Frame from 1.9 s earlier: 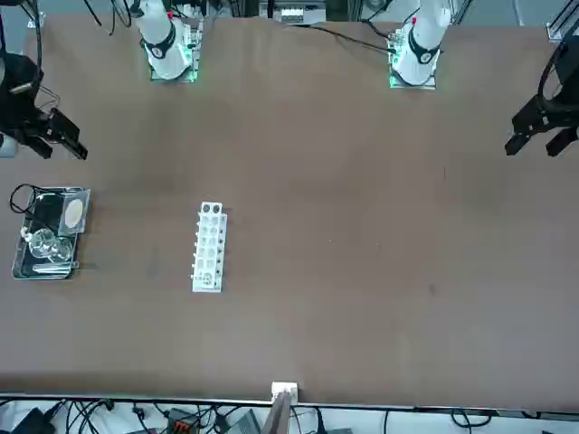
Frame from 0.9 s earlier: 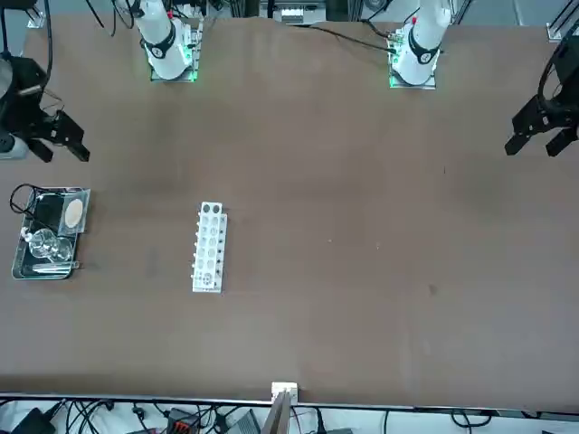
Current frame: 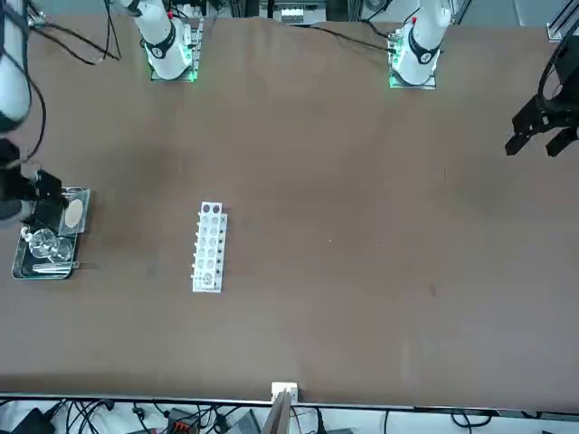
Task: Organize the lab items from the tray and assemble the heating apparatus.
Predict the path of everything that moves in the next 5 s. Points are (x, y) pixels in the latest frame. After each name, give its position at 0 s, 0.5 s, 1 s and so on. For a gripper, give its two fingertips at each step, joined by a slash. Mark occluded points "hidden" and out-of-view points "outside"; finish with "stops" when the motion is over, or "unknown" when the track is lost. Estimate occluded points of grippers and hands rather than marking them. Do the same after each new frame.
left gripper: (65, 206)/(38, 226) (74, 224)/(50, 251) (76, 234)/(58, 264) (83, 236)/(70, 266) (87, 237)/(78, 268) (85, 245)/(77, 276) (84, 251)/(77, 279) (84, 253)/(78, 277) (85, 255)/(79, 275) (84, 258)/(79, 276) (82, 262)/(78, 279)

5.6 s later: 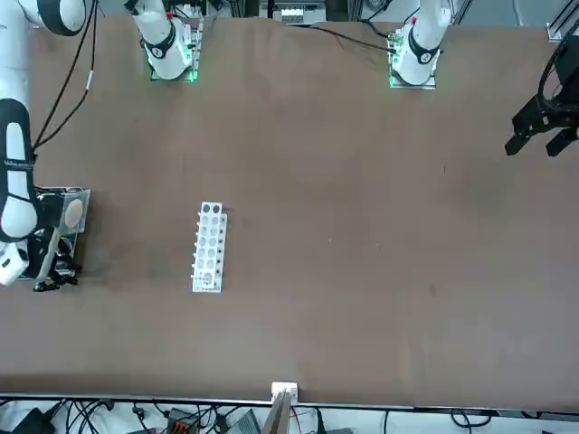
clear glass test tube: (61, 270) (84, 278) (107, 287) (129, 295) (151, 289) (172, 283) (194, 278) stops
left gripper: (81, 268)/(77, 281) (101, 275)/(97, 290) (122, 282)/(118, 298) (143, 289)/(138, 307) (160, 283)/(156, 300) (176, 276)/(173, 293) (193, 269)/(191, 287) (194, 269)/(192, 286) (196, 268)/(193, 285) (197, 267)/(194, 284) (199, 265)/(197, 282)

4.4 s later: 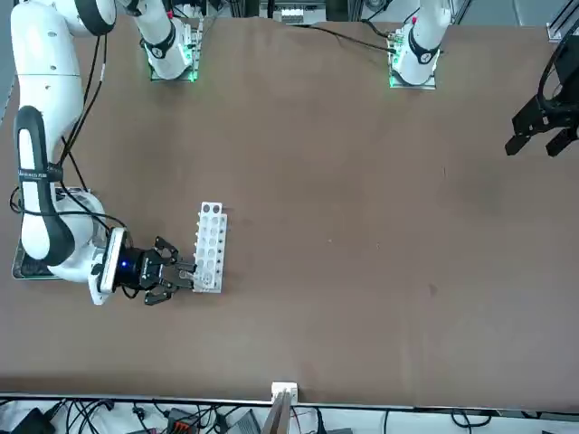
left gripper: (196, 268)/(194, 285) (198, 266)/(196, 282) (200, 264)/(198, 280) (201, 263)/(199, 279) (202, 260)/(198, 280) (201, 255)/(197, 282) (201, 251)/(196, 285) (173, 247)/(166, 285) (136, 244)/(127, 283) (90, 227)/(76, 262) (48, 208)/(35, 243)

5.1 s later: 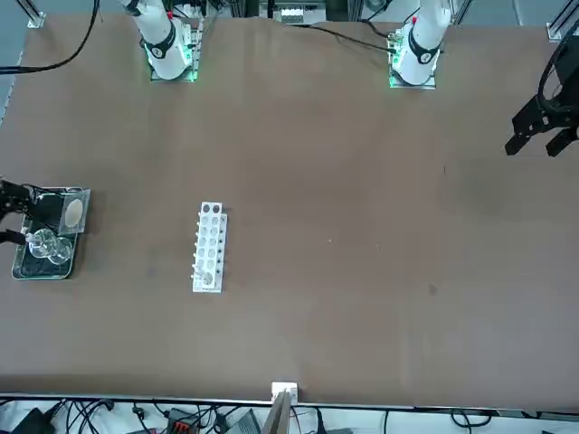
left gripper: (38, 203)/(25, 240) (36, 220)/(6, 235) (33, 231)/(4, 238) (38, 235)/(11, 241) (39, 235)/(14, 243) (38, 235)/(14, 244) (41, 235)/(18, 244) (43, 236)/(22, 243) stops

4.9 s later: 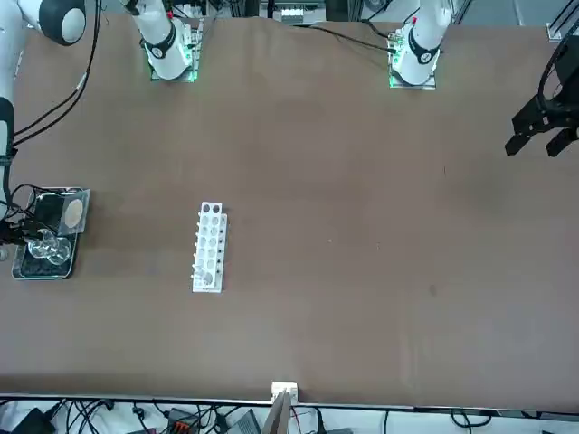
glass alcohol lamp: (42, 243) (41, 246) (43, 252) (71, 246) (112, 235) (135, 230) (141, 229) stops
left gripper: (43, 236)/(26, 242) (41, 238)/(25, 245) (42, 245)/(29, 251) (69, 240)/(57, 245) (112, 230)/(102, 232) (137, 224)/(126, 226) (146, 222)/(131, 226) (130, 216)/(116, 219) (102, 214)/(88, 217) (72, 214)/(59, 217) (43, 215)/(29, 217)

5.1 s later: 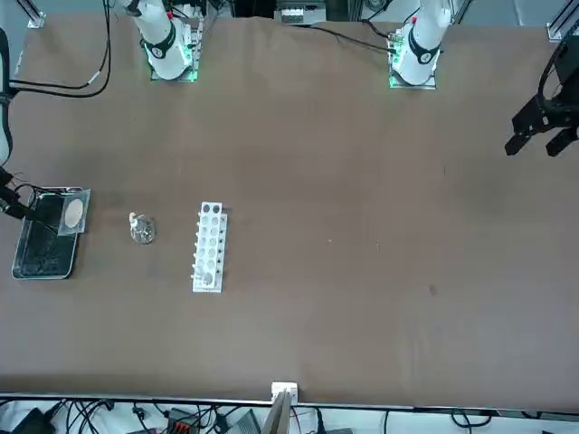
black wire tripod stand: (35, 204) (35, 204) (35, 204) (35, 204) (35, 204) (33, 204) (25, 202) (16, 201) (5, 201) (43, 203) (91, 203)
left gripper: (35, 215)/(22, 217) (33, 216)/(20, 222) (35, 219)/(21, 223) (36, 221)/(23, 224) (35, 219)/(26, 222) (34, 218)/(27, 221) (27, 217)/(21, 221) (21, 217)/(15, 221) (7, 217)/(2, 222) (52, 218)/(44, 222) (102, 215)/(95, 220)

